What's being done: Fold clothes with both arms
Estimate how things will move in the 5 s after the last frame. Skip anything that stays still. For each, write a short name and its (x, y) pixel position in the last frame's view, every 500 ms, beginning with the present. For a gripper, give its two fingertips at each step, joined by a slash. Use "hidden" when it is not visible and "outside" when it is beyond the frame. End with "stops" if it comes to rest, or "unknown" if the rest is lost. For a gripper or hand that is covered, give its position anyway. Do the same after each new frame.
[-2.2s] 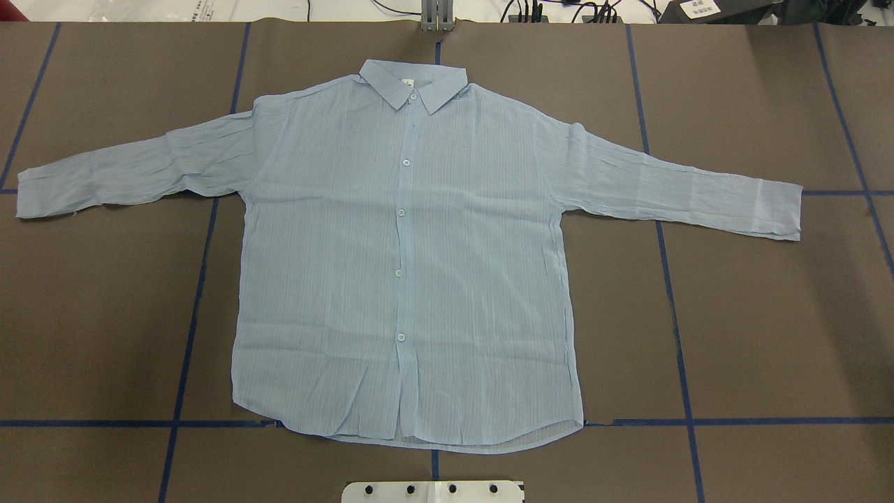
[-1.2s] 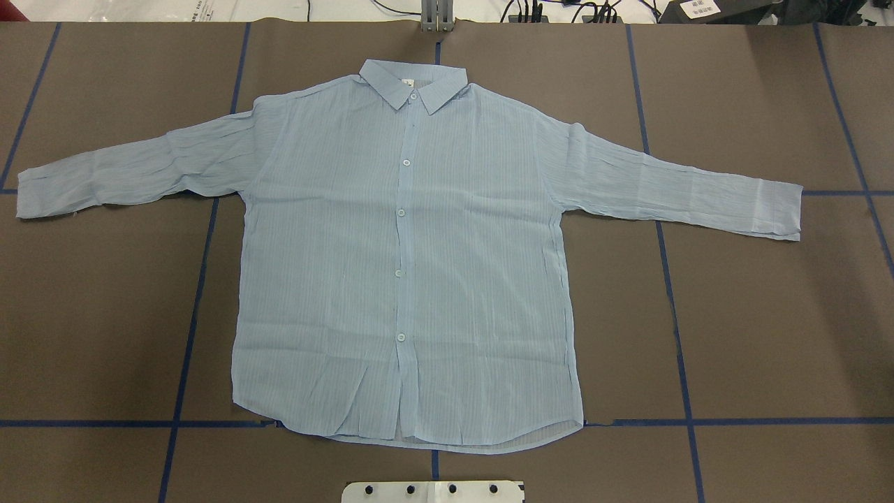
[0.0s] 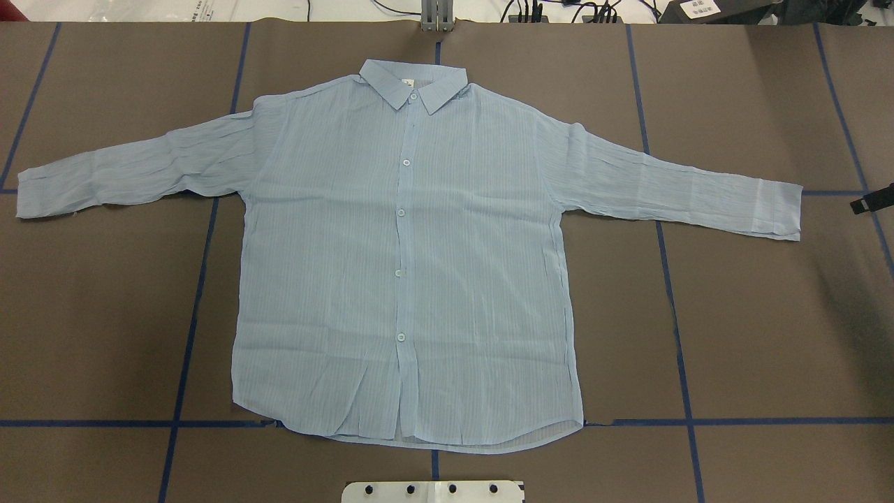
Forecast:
light blue button-up shirt: (407, 250) (407, 250) (407, 250) (407, 250) (407, 250) (408, 250) (400, 251) (392, 252) (384, 253) stops
robot's right gripper: (854, 209)/outside (796, 214)/(837, 206) (768, 222)/(811, 218) (776, 232)/(816, 229) (778, 232)/(804, 231) (787, 226)/(790, 226) (777, 201)/(779, 201) (687, 169)/(689, 169) (515, 153)/(517, 153) (417, 138)/(419, 138) (383, 143)/(385, 143)

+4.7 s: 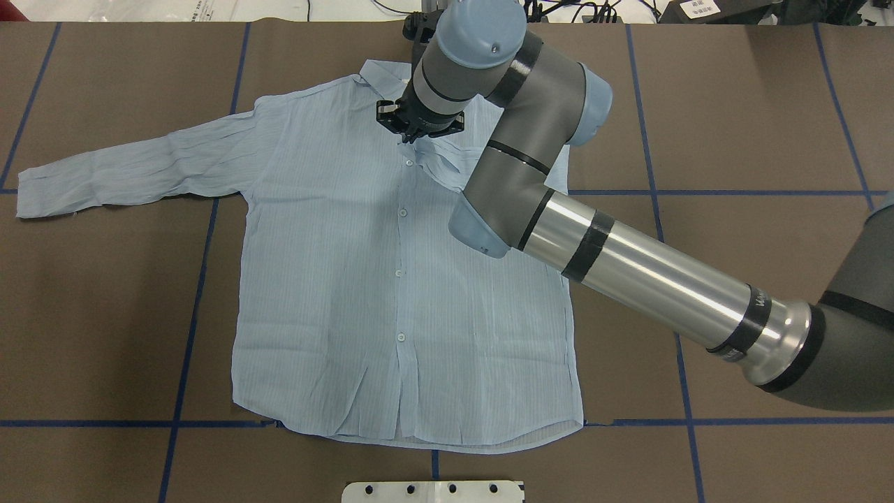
robot's left gripper: outside outside outside outside outside outside outside outside/(11, 171) outside/(22, 192) outside/(29, 196) outside/(41, 206)
robot's right gripper: (404, 138)/(405, 139) (371, 146)/(373, 146) (350, 163)/(352, 163) (334, 171)/(336, 171) (308, 174)/(312, 174) (263, 183)/(309, 182) (277, 183)/(337, 182) (393, 176)/(450, 175) (485, 170)/(541, 167) (515, 172)/(570, 168) (517, 173)/(572, 168)

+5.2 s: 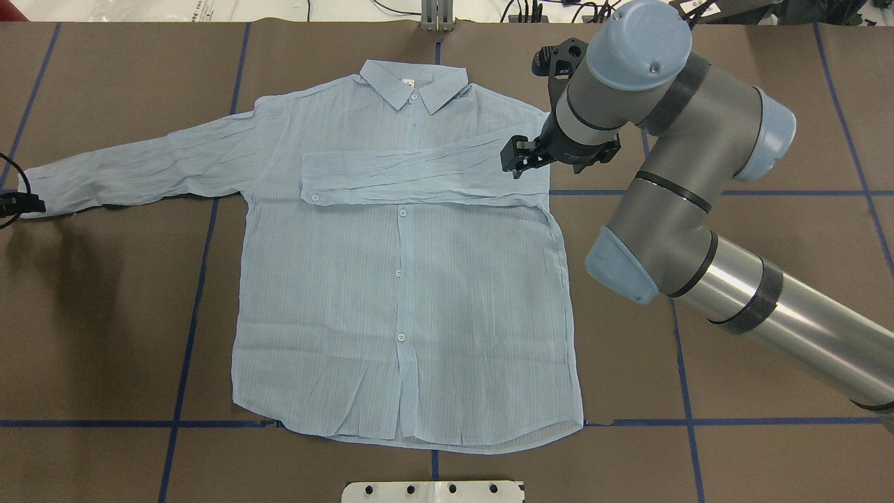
light blue button-up shirt: (377, 256) (377, 256) (377, 256) (382, 256) (386, 257) (390, 257) (395, 259) (401, 261) (406, 263) stops
robot's left gripper: (3, 212)/(42, 207) (11, 212)/(40, 208) (16, 210)/(40, 207) (34, 203)/(37, 203) (51, 192)/(52, 192) (110, 129)/(111, 129) (229, 108)/(230, 107) (365, 96)/(365, 95) (427, 107)/(428, 106) (459, 152)/(460, 149) (495, 218)/(517, 198)
robot's right gripper: (516, 173)/(572, 168) (515, 173)/(570, 168) (514, 172)/(570, 167) (516, 172)/(572, 167) (518, 172)/(573, 167) (552, 179)/(607, 174) (620, 172)/(674, 164) (661, 171)/(715, 163) stops

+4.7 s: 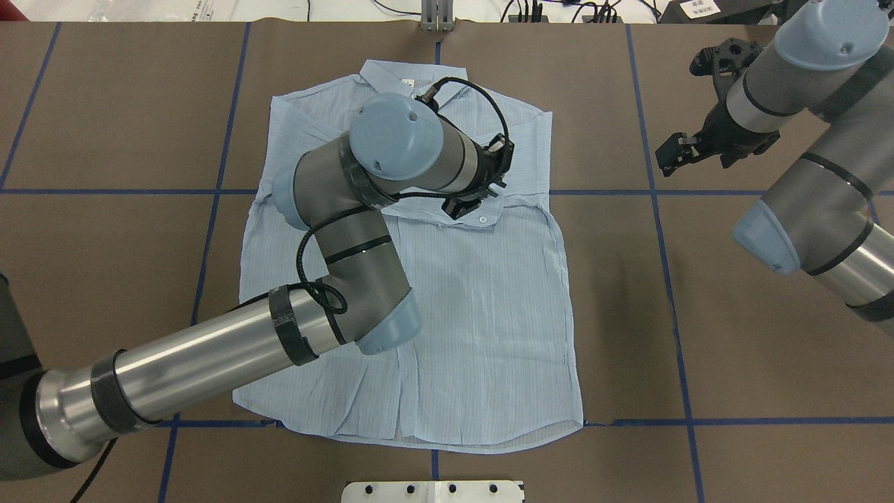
robot's left gripper: (489, 185)/(493, 180) (474, 228)/(512, 196) (405, 233)/(450, 203) (308, 242)/(361, 222) (252, 258)/(307, 243) (254, 259)/(310, 245) (257, 259)/(313, 245) stops
robot's right gripper: (665, 172)/(720, 164) (662, 170)/(717, 162) (650, 186)/(706, 183) (574, 270)/(633, 271) (536, 368)/(594, 369) (544, 397)/(601, 397) (552, 394)/(607, 396) (561, 392)/(606, 394) (561, 396)/(602, 398) (563, 403)/(597, 405) (564, 406)/(592, 407)

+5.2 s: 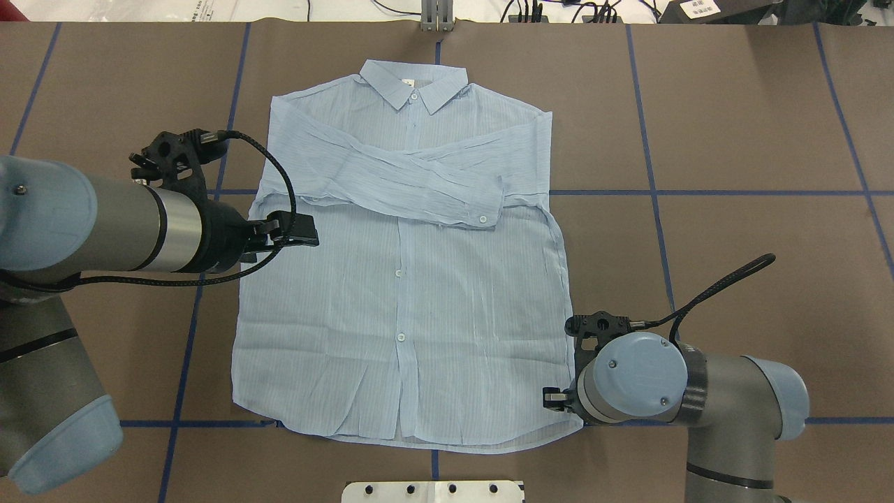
robot's left gripper: (258, 252)/(314, 238) (258, 252)/(314, 237) (258, 251)/(314, 237) (246, 259)/(301, 244) (210, 311)/(266, 298) (212, 368)/(267, 355) (218, 381)/(268, 368) (223, 380)/(260, 371) (226, 382)/(255, 375) (230, 389)/(254, 383) (241, 388)/(244, 387)
robot's right gripper: (569, 406)/(588, 407) (571, 407)/(587, 407) (575, 413)/(575, 413) (558, 403)/(558, 403) (555, 386)/(555, 386) (556, 379)/(556, 379) stops

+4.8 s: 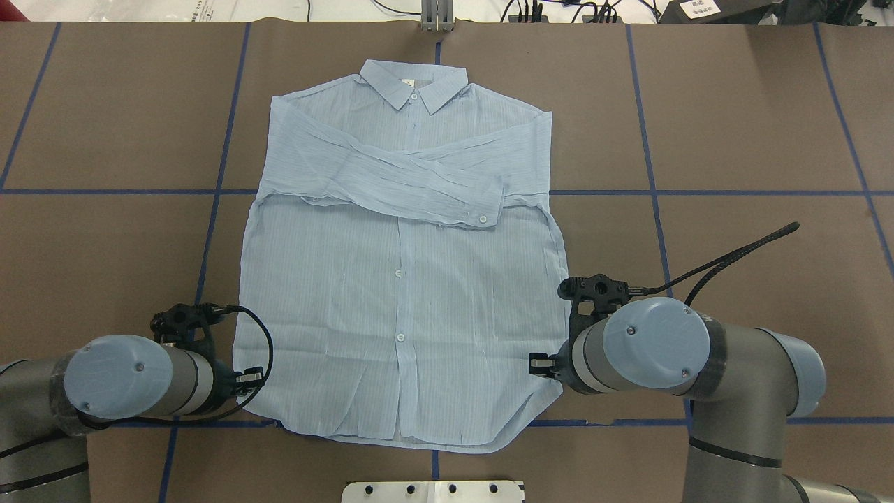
light blue button-up shirt: (405, 263) (403, 260) (402, 253) (403, 241) (404, 227) (404, 210) (404, 192) (404, 177) (404, 169) (404, 162) (404, 156)
robot's left gripper: (235, 389)/(250, 386) (245, 387)/(245, 387) (243, 376)/(243, 375) (231, 345)/(232, 345) (228, 335)/(228, 335) (233, 303)/(233, 303) (210, 224)/(211, 224) (235, 145)/(235, 145) (239, 104)/(239, 104) (257, 94)/(258, 94) (253, 95)/(253, 95)
robot's right gripper: (557, 373)/(557, 373) (558, 366)/(558, 366) (564, 345)/(564, 345) (569, 333)/(569, 333) (578, 318)/(578, 318) (583, 289)/(583, 289) (582, 228)/(582, 228) (577, 143)/(577, 143) (560, 101)/(560, 101) (561, 90)/(561, 90) (564, 94)/(564, 94)

